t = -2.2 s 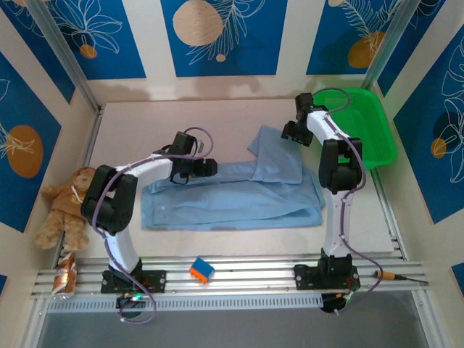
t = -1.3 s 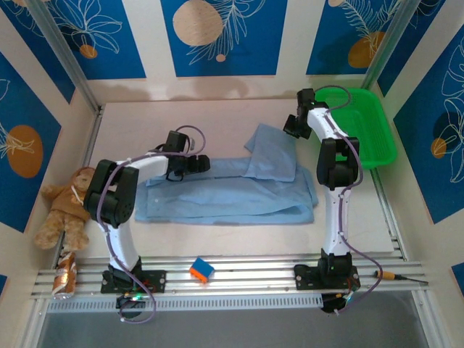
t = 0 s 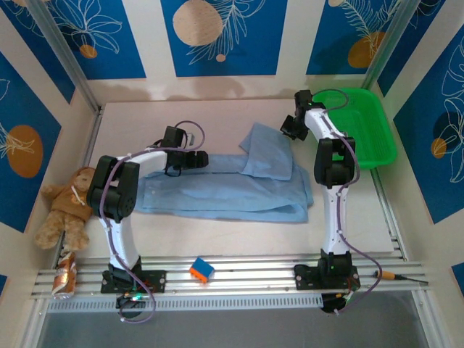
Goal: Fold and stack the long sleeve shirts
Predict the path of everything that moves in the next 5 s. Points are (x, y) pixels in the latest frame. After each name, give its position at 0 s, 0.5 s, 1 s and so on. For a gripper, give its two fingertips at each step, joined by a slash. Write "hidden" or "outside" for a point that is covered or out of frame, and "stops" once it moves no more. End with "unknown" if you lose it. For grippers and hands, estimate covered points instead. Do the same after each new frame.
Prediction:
light blue long sleeve shirt: (227, 181) (222, 180) (215, 180) (211, 182) stops
robot's left gripper: (189, 163)/(205, 162) (184, 163)/(201, 160) (176, 159)/(192, 154) (176, 159)/(192, 154) (174, 155)/(190, 149) (180, 141)/(198, 141) (179, 151)/(197, 152) (178, 158)/(196, 158) (167, 164)/(186, 162) (160, 166)/(182, 164) (211, 160)/(224, 172)
robot's right gripper: (287, 135)/(287, 136) (283, 123)/(283, 123) (262, 155)/(262, 155) (235, 197)/(235, 197) (239, 196)/(250, 195) (263, 212)/(276, 216) (261, 204)/(268, 207) (244, 185)/(244, 185) (212, 186)/(213, 186) (200, 182)/(215, 178) (251, 189)/(270, 192)

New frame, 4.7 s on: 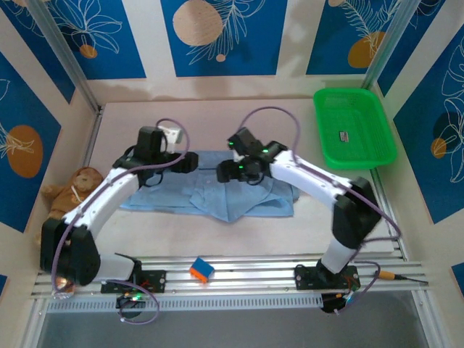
robot's left gripper: (176, 157)/(196, 160) (213, 169)/(223, 182) (218, 170)/(224, 183) (223, 179)/(224, 180) (218, 158)/(218, 158) (214, 164)/(215, 164) (218, 175)/(219, 175) (223, 181)/(223, 181) (201, 181)/(210, 185) (198, 167)/(211, 178) (198, 179)/(208, 189)
robot's right gripper: (221, 177)/(240, 175) (254, 194)/(273, 197) (255, 194)/(273, 197) (256, 194)/(274, 197) (256, 195)/(273, 197) (254, 197)/(271, 199) (262, 176)/(279, 180) (265, 177)/(271, 178) (270, 179)/(275, 180) stops

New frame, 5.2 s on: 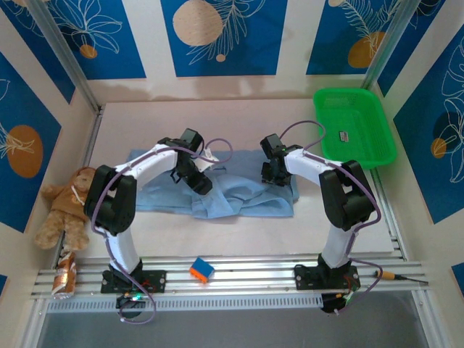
robot's left gripper: (198, 181)/(207, 191) (199, 188)/(205, 194) (202, 195)/(203, 196) (199, 177)/(199, 177) (185, 153)/(185, 153) (175, 137)/(176, 137) (170, 138)/(170, 138) (184, 113)/(184, 113) (193, 119)/(193, 119) (177, 130)/(178, 130) (163, 145)/(164, 145)
robot's right gripper: (268, 180)/(275, 182) (268, 180)/(276, 182) (268, 180)/(275, 181) (264, 179)/(278, 181) (264, 176)/(282, 179) (269, 169)/(287, 172) (249, 172)/(266, 172) (261, 175)/(277, 177) (265, 174)/(282, 176) (251, 173)/(267, 175) (243, 171)/(258, 171)

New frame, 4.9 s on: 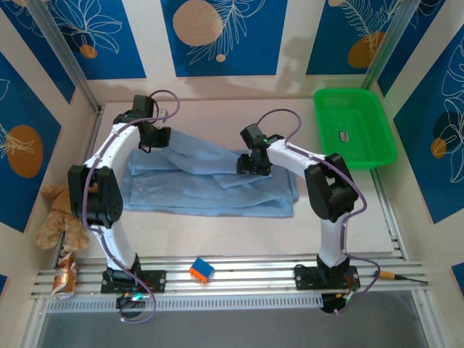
robot's left gripper: (165, 142)/(166, 142) (159, 148)/(159, 148) (154, 132)/(155, 132) (154, 150)/(155, 150) (150, 159)/(150, 159) (149, 163)/(150, 163) (148, 158)/(148, 158) (147, 159)/(148, 160) (147, 163)/(148, 163) (146, 165)/(146, 165) (133, 159)/(151, 161)
robot's right gripper: (243, 171)/(258, 171) (246, 172)/(260, 171) (242, 174)/(257, 170) (233, 177)/(248, 174) (236, 179)/(251, 176) (240, 182)/(254, 178) (230, 185)/(247, 186) (227, 188)/(242, 192) (228, 184)/(241, 188) (236, 186)/(237, 186) (237, 191)/(244, 193)

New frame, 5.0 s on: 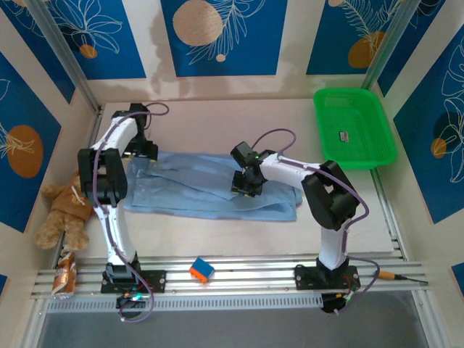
light blue long sleeve shirt: (212, 186) (212, 186) (211, 183) (208, 174) (203, 169) (203, 175) (204, 174) (211, 171) (223, 168) (228, 167) (228, 167)
robot's left gripper: (132, 159)/(151, 160) (154, 144)/(170, 145) (159, 172)/(172, 171) (157, 177)/(170, 176) (172, 196)/(183, 191) (161, 181)/(177, 175) (155, 198)/(169, 194) (175, 202)/(188, 198) (201, 212)/(215, 209) (173, 188)/(193, 185) (181, 205)/(196, 201)
robot's right gripper: (237, 191)/(245, 193) (257, 169)/(265, 172) (266, 192)/(271, 194) (264, 167)/(268, 169) (240, 124)/(244, 129) (237, 113)/(246, 119) (217, 182)/(225, 184) (233, 169)/(240, 172) (252, 155)/(261, 158) (248, 164)/(269, 171) (248, 211)/(265, 219)

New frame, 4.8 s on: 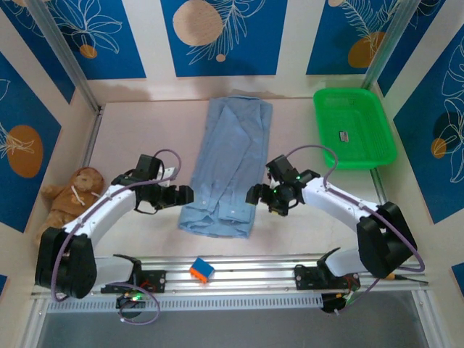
light blue long sleeve shirt: (228, 167) (228, 167) (228, 167) (228, 167) (228, 167) (229, 166) (229, 166) (231, 165) (233, 160) (236, 154) (238, 147)
robot's left gripper: (175, 203)/(192, 199) (184, 210)/(198, 205) (176, 211)/(192, 206) (178, 210)/(193, 205) (179, 212)/(193, 209) (181, 211)/(191, 210) (186, 208)/(195, 208) (204, 202)/(204, 202) (207, 190)/(207, 190) (206, 181)/(207, 181) (211, 166)/(211, 166)
robot's right gripper: (250, 202)/(270, 209) (241, 212)/(257, 220) (240, 215)/(255, 223) (239, 215)/(254, 222) (236, 213)/(249, 219) (239, 214)/(251, 219) (238, 212)/(248, 217) (243, 213)/(244, 213) (246, 194)/(247, 195) (251, 180)/(251, 180) (256, 163)/(256, 164)

